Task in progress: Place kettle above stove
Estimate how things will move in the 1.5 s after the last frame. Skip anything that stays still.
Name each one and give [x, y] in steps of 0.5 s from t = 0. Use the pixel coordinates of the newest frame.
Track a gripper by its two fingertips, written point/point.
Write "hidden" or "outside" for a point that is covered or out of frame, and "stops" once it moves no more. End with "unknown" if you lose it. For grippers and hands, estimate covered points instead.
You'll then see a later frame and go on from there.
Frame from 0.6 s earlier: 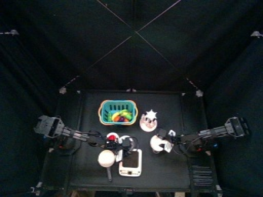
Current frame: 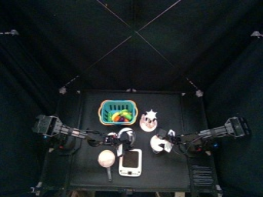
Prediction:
white toy kettle: [127, 136] [128, 134] [136, 140] [136, 140]
left gripper: [130, 136]/[129, 139] [132, 133]/[132, 136] [138, 137]/[138, 140] [137, 135]/[134, 143]

